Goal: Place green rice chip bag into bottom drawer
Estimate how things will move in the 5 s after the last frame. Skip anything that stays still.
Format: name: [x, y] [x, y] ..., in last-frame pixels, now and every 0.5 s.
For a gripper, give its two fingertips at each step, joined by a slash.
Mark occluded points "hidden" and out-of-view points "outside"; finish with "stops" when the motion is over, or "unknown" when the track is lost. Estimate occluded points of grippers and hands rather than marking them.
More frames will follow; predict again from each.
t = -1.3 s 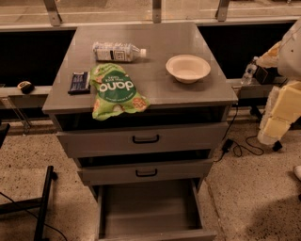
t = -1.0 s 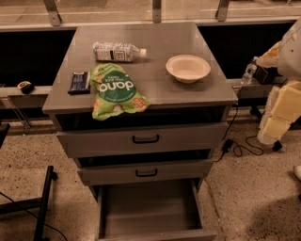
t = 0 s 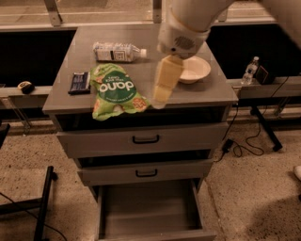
green rice chip bag: [116, 92] [116, 91] [116, 90] [116, 89] [116, 88] [121, 90] [132, 94] [158, 101] [170, 104] [191, 136] [198, 146]
robot gripper with yellow fingers: [160, 48]/[158, 105] [144, 59]/[141, 113] [128, 70]/[125, 121] [117, 82]/[114, 121] [118, 90]/[117, 110] [126, 92]/[127, 103] [145, 87]/[149, 100] [176, 85]/[184, 101] [190, 87]/[199, 103] [209, 121]/[218, 134] [214, 132]/[223, 145]

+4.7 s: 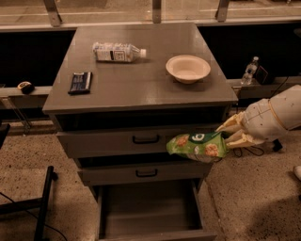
green rice chip bag: [198, 146] [197, 151] [194, 165] [189, 176] [188, 179] [184, 199] [181, 221] [176, 225] [172, 223] [167, 227] [165, 227]
robot gripper with yellow fingers: [215, 133]/[224, 145] [214, 139]/[221, 151] [211, 157]/[217, 169] [206, 169]/[211, 180] [204, 172]/[210, 182] [199, 191]/[204, 201] [194, 212]/[200, 221] [190, 216]/[194, 225] [185, 216]/[189, 225] [180, 219]/[183, 229] [178, 221]/[180, 231]

